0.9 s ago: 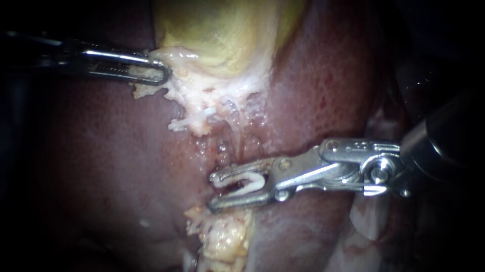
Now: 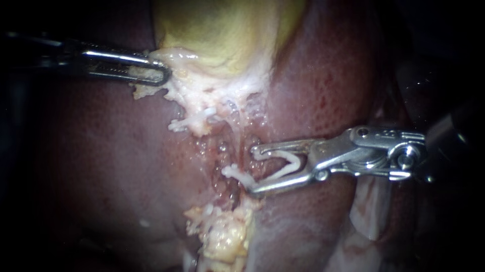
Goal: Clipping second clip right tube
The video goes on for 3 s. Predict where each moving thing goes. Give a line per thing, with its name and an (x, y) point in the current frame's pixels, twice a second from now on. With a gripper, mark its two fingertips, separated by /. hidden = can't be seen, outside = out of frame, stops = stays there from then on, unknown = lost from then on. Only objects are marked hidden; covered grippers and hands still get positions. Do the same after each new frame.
white surgical clip: (277, 166) (274, 157) (254, 163) (241, 170) (238, 181) (234, 187) (231, 190)
right gripper: (252, 151)/(249, 192) (252, 142)/(248, 179) (234, 148)/(228, 183) (221, 156)/(216, 187) (216, 168)/(211, 202) (209, 180)/(207, 201) (205, 187)/(205, 198)

